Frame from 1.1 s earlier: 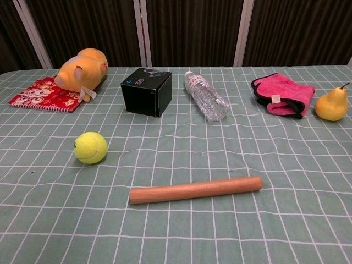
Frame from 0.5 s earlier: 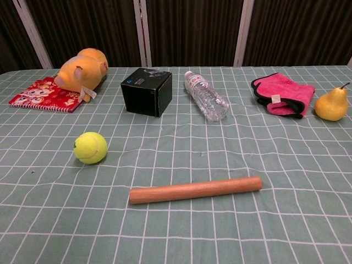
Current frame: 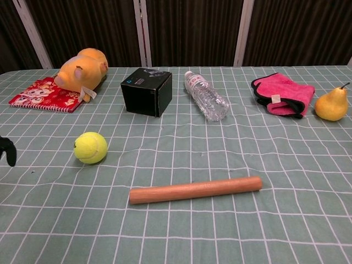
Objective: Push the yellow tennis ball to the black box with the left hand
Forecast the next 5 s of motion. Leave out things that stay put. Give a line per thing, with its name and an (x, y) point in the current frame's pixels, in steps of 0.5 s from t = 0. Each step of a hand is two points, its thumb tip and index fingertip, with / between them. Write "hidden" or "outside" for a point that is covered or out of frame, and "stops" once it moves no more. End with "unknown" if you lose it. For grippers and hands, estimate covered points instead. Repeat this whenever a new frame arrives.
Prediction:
yellow tennis ball: (91, 148) (91, 148) (91, 148) (102, 143) (115, 136) (128, 130) (139, 122) (135, 115) (135, 113) (136, 108) (141, 101)
five-fingered robot hand: outside (49, 201)/(37, 191) (63, 190)/(53, 180) (81, 183)/(73, 173) (100, 176)/(92, 166) (113, 164)/(108, 153) (123, 159)/(122, 145) (126, 151)/(126, 135) (124, 148)/(123, 134) (126, 141)/(126, 127) (130, 137)/(136, 114)

